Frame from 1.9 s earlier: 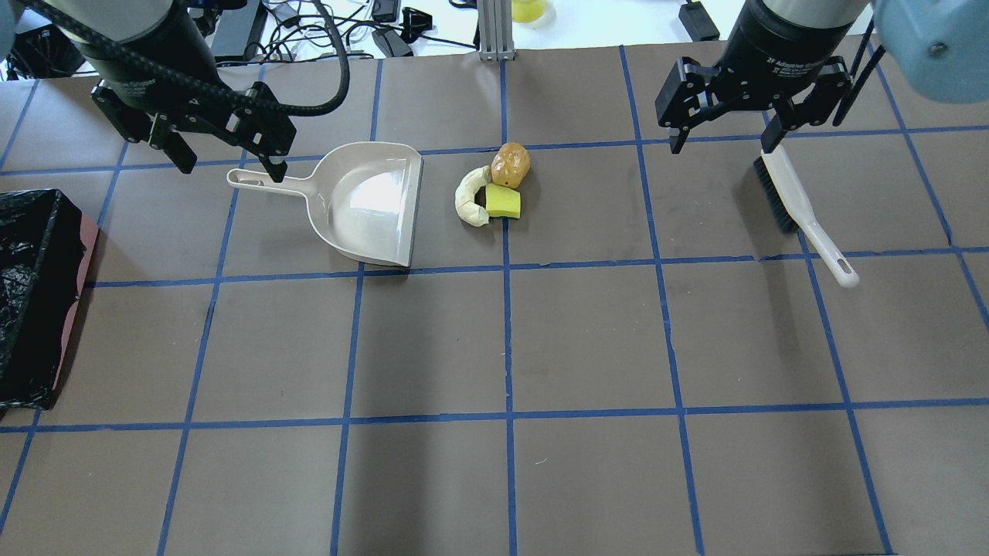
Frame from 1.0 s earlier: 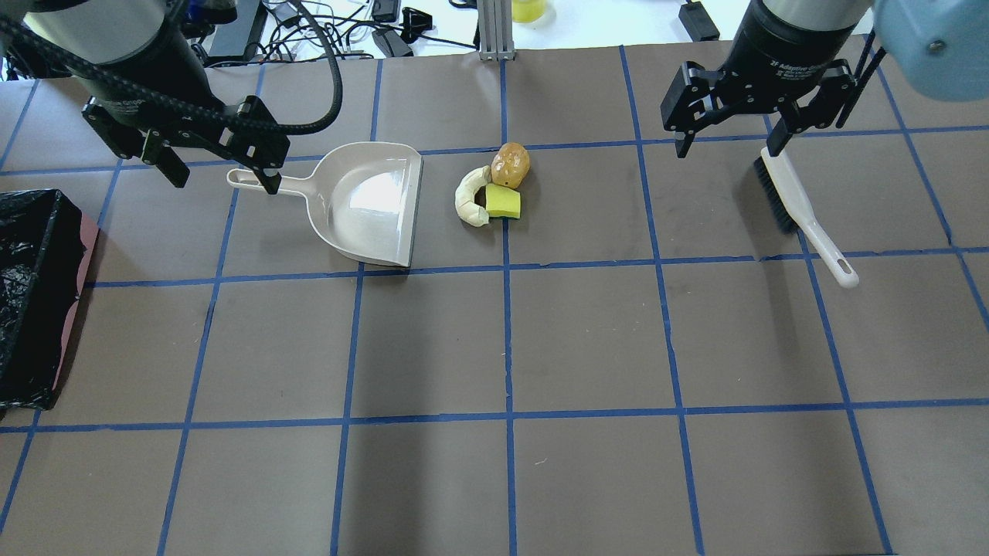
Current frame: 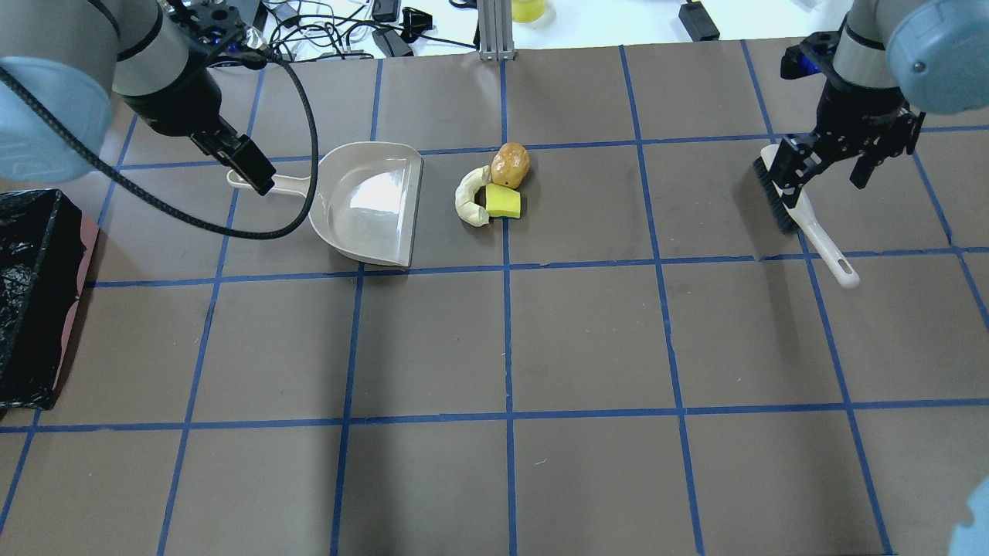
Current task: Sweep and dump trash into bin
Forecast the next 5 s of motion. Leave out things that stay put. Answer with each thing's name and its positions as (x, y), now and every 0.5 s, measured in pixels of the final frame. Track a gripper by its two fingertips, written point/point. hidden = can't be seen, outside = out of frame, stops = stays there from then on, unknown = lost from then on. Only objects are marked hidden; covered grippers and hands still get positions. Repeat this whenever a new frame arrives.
white brush with black bristles: (797, 207) (797, 207) (797, 207) (796, 207) (791, 208) (769, 196) (705, 191) (638, 192) (579, 193) (558, 189) (539, 195)
robot's left gripper: (216, 154)/(268, 190) (235, 142)/(252, 193) (263, 147)/(255, 195) (257, 165)/(245, 210) (259, 174)/(248, 217) (263, 163)/(253, 205) (266, 169)/(256, 209) (267, 181)/(261, 206) (268, 187)/(264, 201) (271, 186)/(267, 201) (276, 181)/(273, 196)
robot's right gripper: (788, 204)/(852, 187) (809, 246)/(862, 224) (802, 267)/(849, 245) (813, 270)/(845, 255) (820, 267)/(835, 261) (798, 256)/(815, 252) (712, 241)/(730, 238) (632, 254)/(649, 252) (588, 251)/(604, 247) (568, 245)/(584, 242) (548, 253)/(565, 251)

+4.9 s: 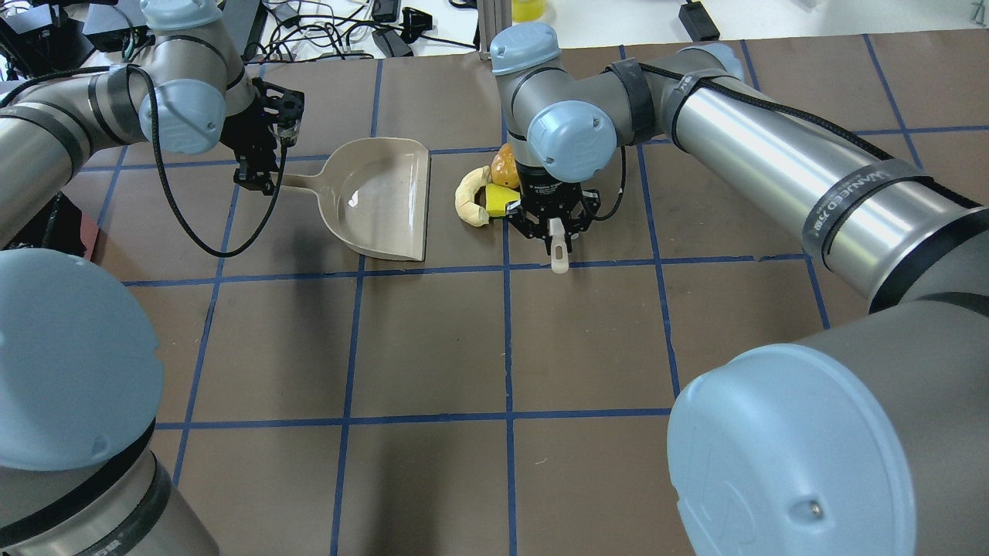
white brush with black bristles: (542, 193) (528, 201) (508, 206) (484, 210) (457, 211) (428, 210) (399, 210) (373, 211) (376, 213) (412, 200) (502, 168)
brown potato-like lump: (510, 165) (501, 169) hidden hidden hidden hidden hidden hidden hidden (386, 175) (388, 173)
yellow sponge block: (502, 201) (497, 199) (483, 198) hidden (423, 202) hidden hidden hidden hidden (400, 212) (403, 212)
pale curved peel piece: (470, 196) (468, 197) (457, 199) (441, 200) (417, 202) (392, 203) (367, 204) hidden (349, 213) stops
robot's right gripper: (553, 251)/(569, 249) (535, 259)/(552, 257) (516, 265)/(532, 263) (491, 270)/(508, 269) (463, 267)/(479, 267) (434, 269)/(450, 269) (402, 263)/(418, 264) (368, 268)/(385, 270) (378, 270)/(395, 271) (415, 262)/(433, 261) (509, 232)/(528, 231)

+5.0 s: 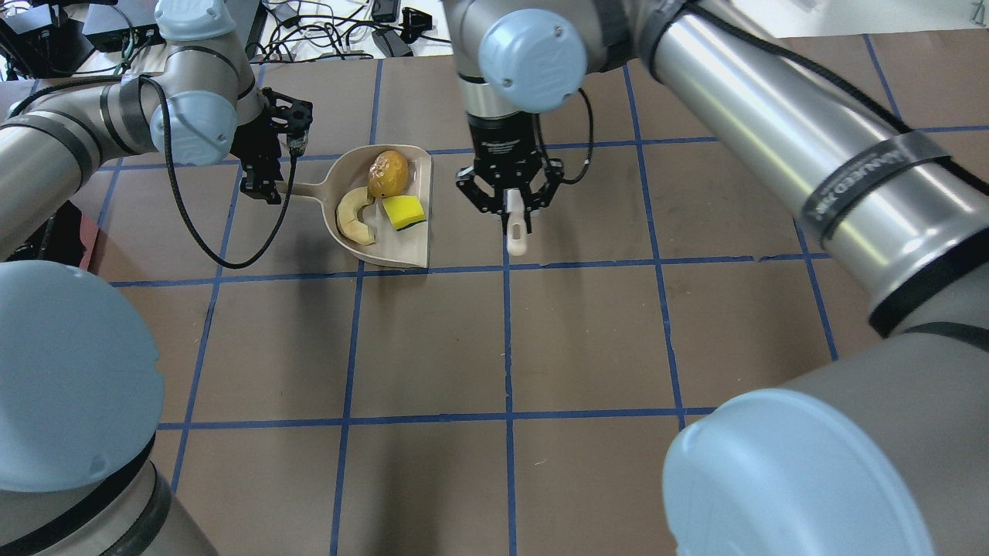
beige dustpan: (366, 202) (362, 183) (310, 177) (189, 200) (69, 238) (11, 257) (0, 255) stops
white brush with black bristles: (504, 167) (662, 154) (748, 157) (777, 170) (788, 185) (795, 195) (799, 201) stops
brown potato-like lump: (388, 173) (384, 152) (335, 144) (220, 161) (97, 196) (26, 222) (0, 233) hidden hidden hidden hidden
yellow sponge block: (403, 212) (402, 188) (351, 182) (222, 209) (86, 249) hidden hidden hidden hidden hidden hidden
pale curved peel piece: (354, 215) (354, 198) (303, 194) (181, 218) (54, 258) hidden hidden hidden hidden hidden hidden
robot's left gripper: (280, 190)/(277, 205) (279, 184)/(277, 199) (223, 181)/(220, 197) (111, 193)/(103, 211) outside outside outside outside outside outside outside
robot's right gripper: (512, 231)/(531, 230) (665, 210)/(684, 210) (765, 213)/(783, 211) (796, 227)/(813, 225) (804, 241)/(821, 240) (806, 252)/(823, 250) (811, 257)/(829, 255) (810, 257)/(828, 256) (807, 258)/(830, 255) (804, 256)/(834, 252) (818, 219)/(857, 214)

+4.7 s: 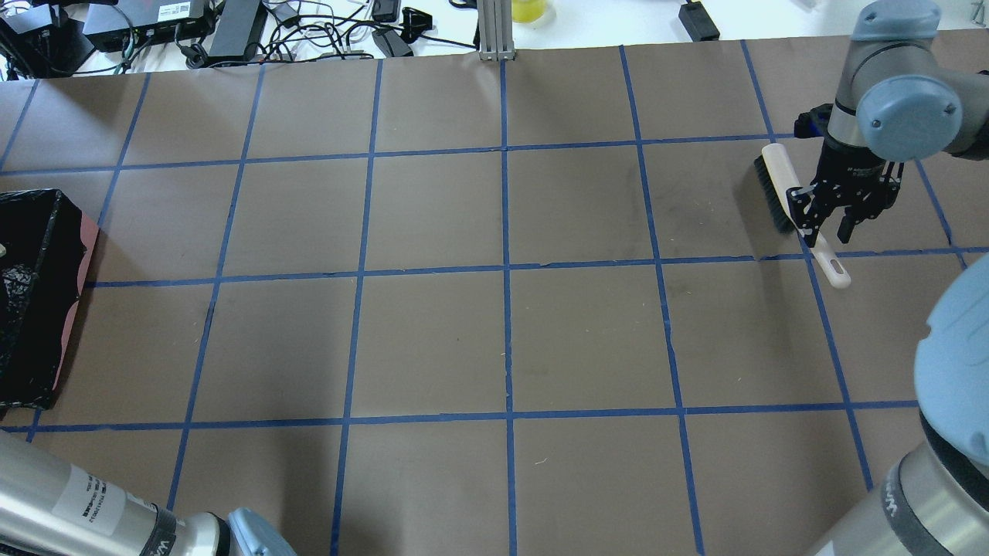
beige dustpan: (0, 247) (0, 252) (0, 256) (0, 259) hidden hidden hidden (0, 253) (23, 213) (136, 175) (248, 165)
robot's left gripper: outside outside outside outside outside outside outside outside outside (42, 113)/(28, 131) (163, 129)/(154, 145)
robot's right gripper: (808, 245)/(840, 242) (820, 186)/(879, 179) (830, 133)/(911, 126) (724, 115)/(810, 112) (683, 124)/(770, 119) (676, 135)/(764, 133) (671, 150)/(758, 149) stops

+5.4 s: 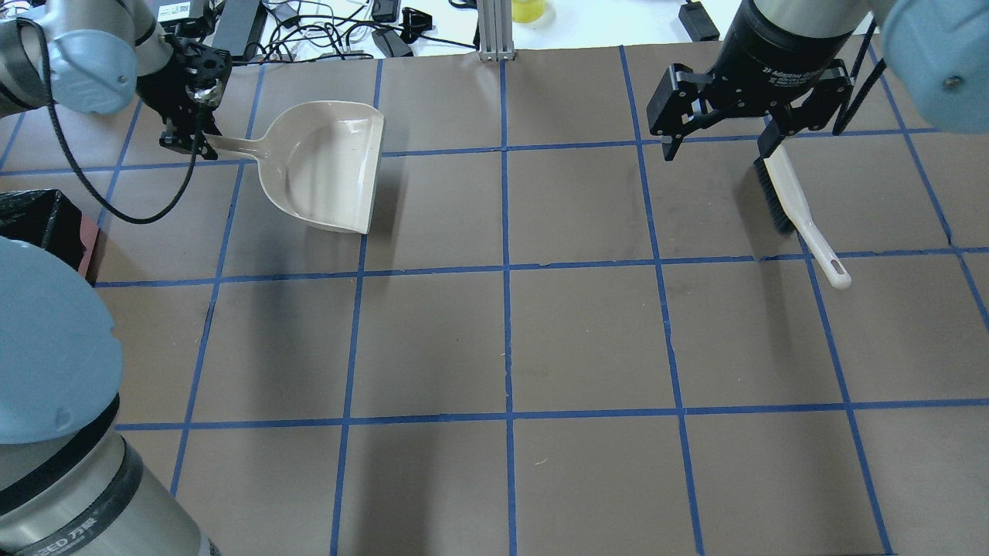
beige dustpan: (307, 162) (337, 169) (344, 178) (346, 185) stops
robot's left gripper: (219, 145)/(214, 161) (254, 150)/(249, 165) (258, 158)/(254, 173) (263, 170)/(258, 185) (260, 168)/(253, 189) (259, 152)/(259, 178) (267, 137)/(276, 166) (263, 139)/(288, 168) (241, 158)/(289, 178) (218, 171)/(290, 188) (212, 164)/(290, 174)

